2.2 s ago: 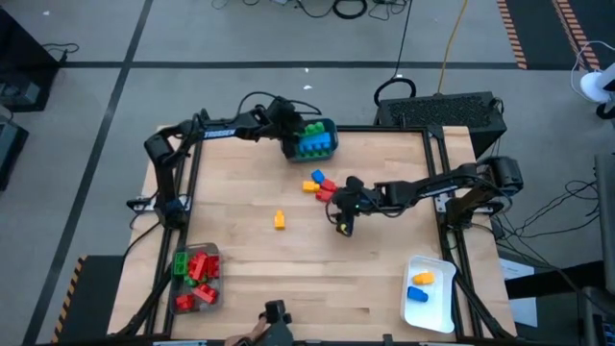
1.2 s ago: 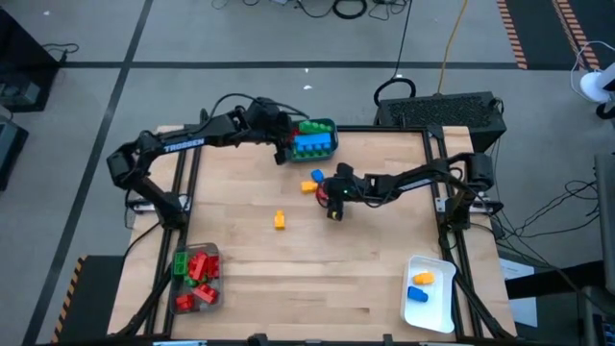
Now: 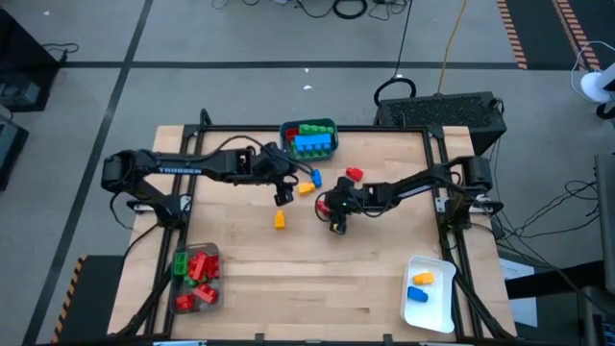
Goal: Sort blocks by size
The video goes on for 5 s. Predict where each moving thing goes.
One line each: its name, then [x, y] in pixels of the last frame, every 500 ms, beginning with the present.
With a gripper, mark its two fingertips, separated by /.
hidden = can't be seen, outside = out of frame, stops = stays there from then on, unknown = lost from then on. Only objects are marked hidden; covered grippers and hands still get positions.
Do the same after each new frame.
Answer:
small red block: [325, 206] [326, 210] [360, 236] [395, 263] [430, 289] [437, 304] stops
robot's left gripper: [292, 164]/[297, 182] [291, 168]/[297, 186] [289, 184]/[295, 199] [296, 183]/[302, 199] [296, 182]/[303, 198] [296, 182]/[302, 198] [297, 183]/[302, 199] [296, 185]/[302, 201] [295, 189]/[300, 206] stops
robot's right gripper: [325, 213]/[327, 203] [327, 215]/[328, 208] [365, 241]/[366, 234] [400, 284]/[400, 277] [433, 297]/[436, 291] [422, 290]/[427, 279] [389, 238]/[395, 227] [369, 201]/[376, 188] [352, 187]/[358, 172] [351, 179]/[360, 164] [351, 179]/[356, 170]

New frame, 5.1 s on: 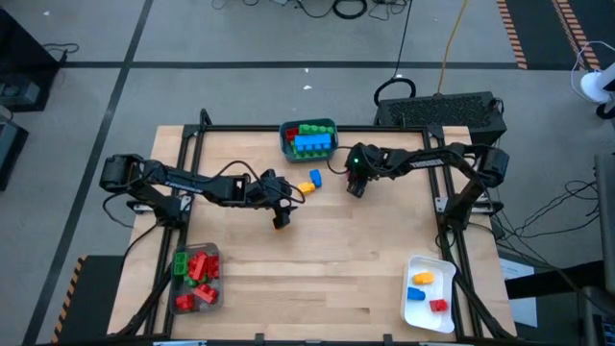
small red block: [354, 173] hidden [377, 212] [393, 243] [415, 272] [422, 282] [419, 283] stops
small yellow block: [307, 188] [307, 188] [307, 188] [307, 188] [307, 188] [306, 188] [306, 187] [306, 186] [308, 190] [313, 204] [319, 221]
robot's left gripper: [292, 191]/[298, 207] [292, 190]/[298, 207] [292, 189]/[298, 206] [292, 189]/[298, 205] [294, 188]/[300, 205] [295, 188]/[301, 204] [302, 183]/[308, 199] [302, 177]/[309, 192] [306, 183]/[311, 195] [315, 202]/[316, 209] [325, 218]/[323, 230]
robot's right gripper: [352, 177]/[355, 172] [361, 185]/[363, 180] [376, 214]/[378, 208] [393, 251]/[394, 245] [418, 287]/[419, 280] [425, 286]/[428, 277] [415, 277]/[418, 266] [392, 262]/[393, 250] [389, 257]/[390, 245] [373, 230]/[377, 217] [339, 228]/[342, 213]

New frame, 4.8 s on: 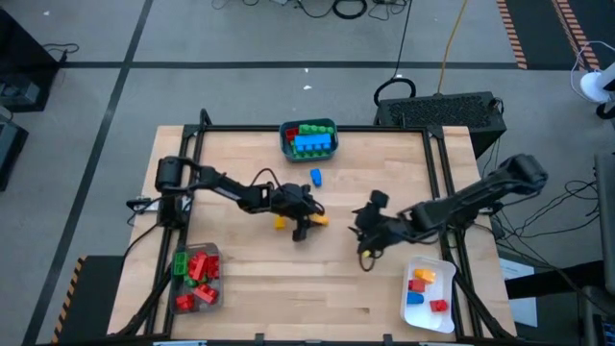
small yellow block: [319, 219] [319, 223] [319, 224] [320, 224] [361, 238] [405, 271] [421, 278] [422, 271] hidden hidden [428, 269]
robot's left gripper: [323, 213]/[322, 224] [318, 216]/[317, 233] [309, 200]/[310, 219] [306, 201]/[309, 219] [304, 203]/[307, 221] [307, 202]/[310, 221] stops
robot's right gripper: [349, 226]/[353, 213] [326, 230]/[328, 214] [318, 231]/[319, 215] [320, 226]/[320, 220] [360, 244]/[360, 237] [406, 278]/[405, 271] [426, 289]/[426, 282] [429, 284]/[433, 272] [413, 283]/[416, 271] [389, 266]/[391, 254] [370, 243]/[373, 230]

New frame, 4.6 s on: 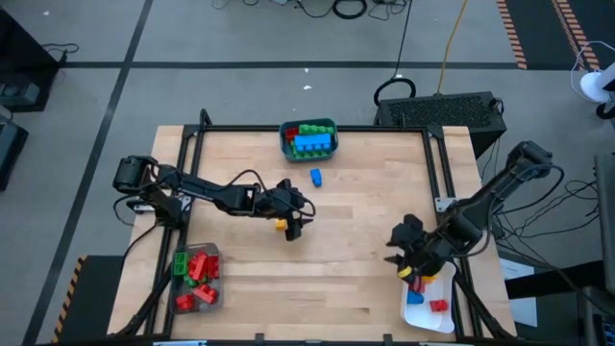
small blue block: [316, 177] [316, 177] [316, 177] [316, 177] [315, 176] [313, 181] [310, 195] hidden hidden hidden hidden
robot's left gripper: [309, 202]/[313, 220] [309, 204]/[313, 222] [301, 209]/[305, 228] [290, 207]/[295, 225] [278, 206]/[285, 222] stops
robot's right gripper: [385, 259]/[387, 247] [365, 240]/[367, 227] [338, 211]/[343, 200] [313, 193]/[320, 184] [307, 184]/[314, 176] [307, 180]/[314, 173] [309, 195]/[310, 193] [320, 212]/[321, 211] [318, 218]/[322, 204] [319, 220]/[321, 212] [332, 232]/[333, 226]

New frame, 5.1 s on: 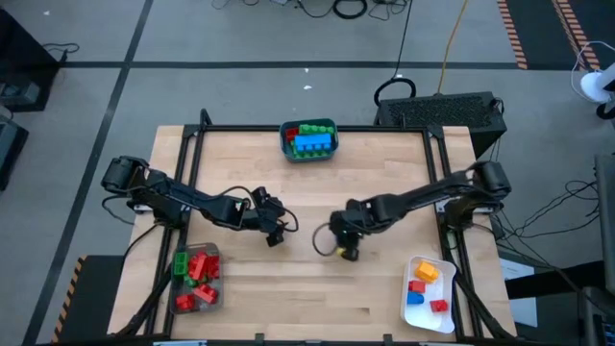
small yellow block: hidden hidden hidden hidden hidden hidden [275, 218] [288, 228] [296, 238] [295, 238] [301, 239]
robot's left gripper: [282, 205]/[288, 223] [285, 205]/[291, 222] [287, 205]/[294, 222] [287, 205]/[294, 222] [287, 212]/[294, 229] [273, 209]/[283, 225] [271, 210]/[282, 225] [286, 221]/[293, 237] [292, 229]/[295, 248] [276, 223]/[281, 242] [275, 223]/[280, 243]
robot's right gripper: [340, 239]/[341, 233] [389, 269]/[390, 262] [421, 301]/[422, 294] [425, 304]/[428, 291] [405, 285]/[408, 269] [372, 257]/[374, 242] [345, 235]/[347, 220] [334, 227]/[335, 213] [308, 237]/[308, 223] [290, 243]/[292, 224] [292, 240]/[294, 229]

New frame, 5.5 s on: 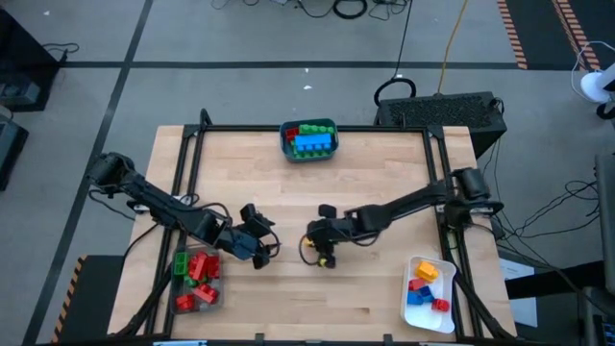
small yellow block: [311, 241] [355, 257] [402, 287] [419, 308] [421, 313] stops
robot's left gripper: [275, 224]/[281, 244] [279, 227]/[285, 246] [280, 226]/[285, 245] [281, 217]/[288, 235] [282, 213]/[289, 231] [279, 213]/[284, 233] [274, 206]/[279, 227] [273, 204]/[279, 224] [268, 206]/[274, 224] [271, 208]/[272, 214] [264, 198]/[264, 198]
robot's right gripper: [309, 245]/[310, 238] [353, 262]/[353, 254] [403, 293]/[403, 285] [424, 318]/[425, 310] [424, 312]/[428, 298] [394, 277]/[397, 265] [372, 237]/[373, 236] [332, 233]/[332, 232] [317, 217]/[317, 217] [351, 197]/[351, 197] [364, 193]/[364, 193]

